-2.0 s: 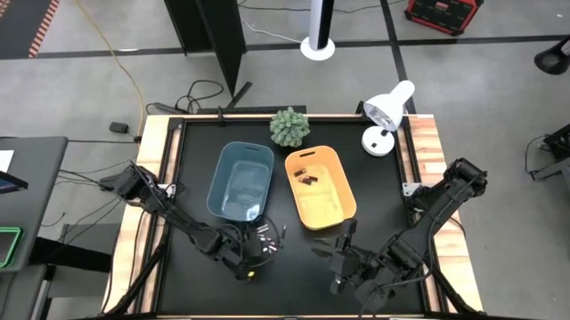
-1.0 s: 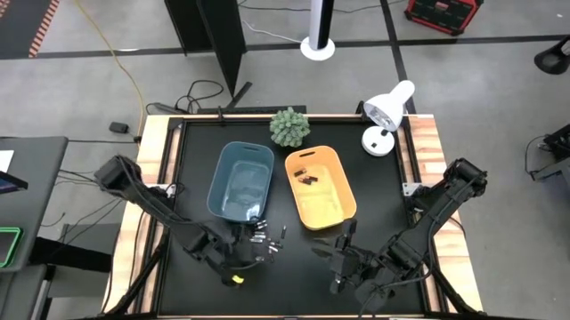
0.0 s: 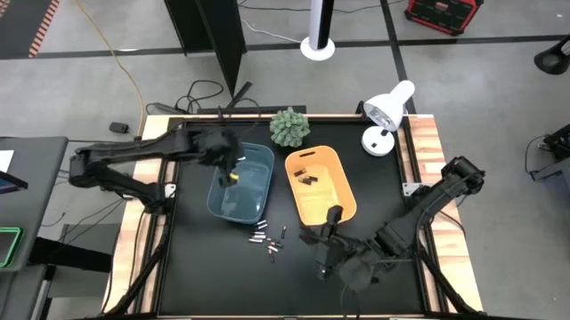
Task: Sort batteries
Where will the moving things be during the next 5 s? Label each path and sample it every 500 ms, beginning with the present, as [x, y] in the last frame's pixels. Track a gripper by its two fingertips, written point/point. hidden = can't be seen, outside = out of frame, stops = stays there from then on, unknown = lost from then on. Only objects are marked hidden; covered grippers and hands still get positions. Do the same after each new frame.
silver and black battery: [240, 159] hidden hidden hidden hidden [242, 166] [240, 169] [235, 170] hidden [246, 212] [245, 212]
left gripper: [240, 156]/[241, 161] [240, 158]/[241, 163] [240, 159]/[241, 164] [240, 161]/[241, 166] [240, 160]/[242, 168] [244, 174]/[246, 186] [250, 204]/[251, 217] [253, 222]/[252, 234] [254, 231]/[253, 242] stops

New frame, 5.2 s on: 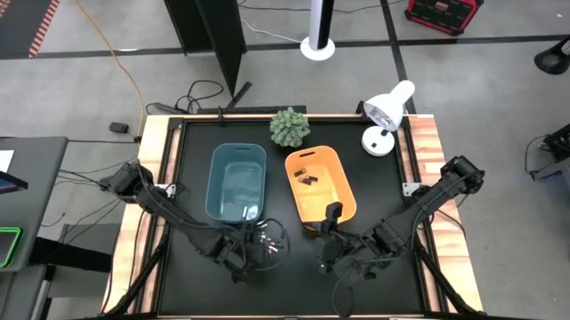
left gripper: [255, 236]/[252, 245] [255, 236]/[252, 245] [255, 236]/[252, 245] [255, 236]/[252, 244] [255, 236]/[252, 244] [255, 236]/[253, 244] [255, 237]/[253, 242] [255, 236]/[253, 240] [253, 224]/[252, 228] [251, 199]/[250, 204] [248, 174]/[248, 179]

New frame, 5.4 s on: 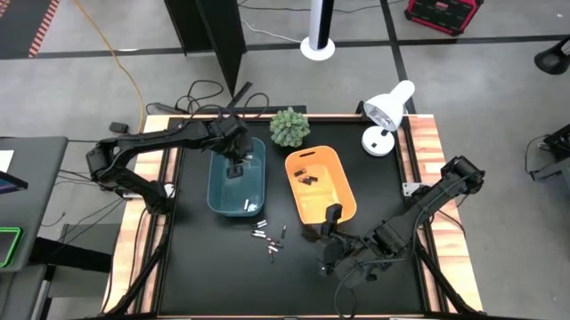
silver and black battery: [247, 157] [250, 159] [251, 159] [251, 159] [246, 156] hidden [240, 191] [239, 180] [239, 170] [239, 164] [239, 162]
left gripper: [246, 155]/[247, 160] [246, 152]/[247, 162] [252, 169]/[253, 179] [259, 211]/[258, 222] [261, 224]/[259, 236] [259, 222]/[257, 234] [258, 228]/[255, 239] stops

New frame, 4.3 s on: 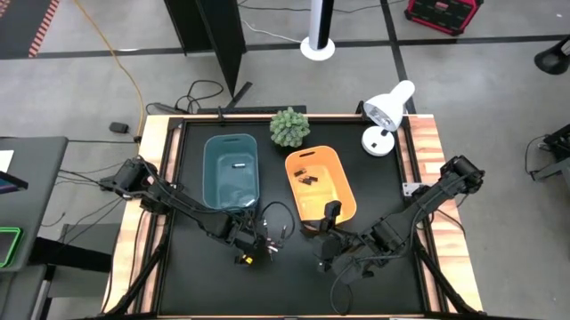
left gripper: [257, 231]/[255, 241] [257, 231]/[255, 241] [257, 232]/[255, 240] [256, 232]/[255, 240] [257, 233]/[255, 239] [258, 234]/[256, 239] [259, 235]/[257, 240] [260, 236]/[258, 241] [254, 216]/[253, 221] [246, 184]/[246, 188] [242, 162]/[243, 168]

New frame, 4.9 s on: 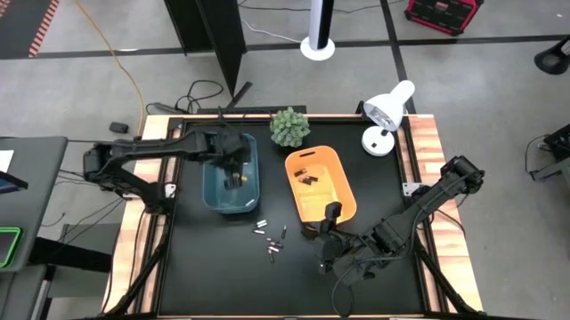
left gripper: [242, 163]/[243, 167] [242, 160]/[244, 169] [244, 157]/[246, 168] [247, 191]/[247, 202] [251, 207]/[250, 218] [256, 217]/[254, 228] [260, 228]/[257, 237] stops
right gripper: [303, 222]/[300, 232] [303, 222]/[300, 232] [302, 223]/[299, 233] [295, 217]/[294, 227] [292, 216]/[291, 226] stops

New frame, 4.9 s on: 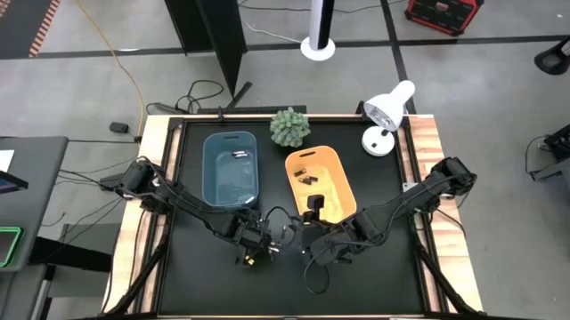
silver and black battery: [238, 152] [238, 152] [238, 152] [238, 152] hidden [238, 152] [238, 152] hidden hidden hidden [240, 200]
silver and black battery: [240, 156] [240, 156] [240, 156] [240, 156] hidden [240, 156] [240, 156] hidden hidden hidden [240, 194]
silver and black battery: hidden hidden hidden hidden hidden [242, 166] [242, 165] hidden hidden hidden [240, 188]
left gripper: [259, 229]/[257, 234] [258, 225]/[256, 230] [256, 221]/[256, 226] [246, 182]/[246, 187] [246, 169]/[247, 173] [251, 173]/[251, 184] [255, 193]/[254, 204] [256, 206]/[254, 217] [256, 210]/[254, 222] [256, 215]/[253, 227] [254, 220]/[251, 231]

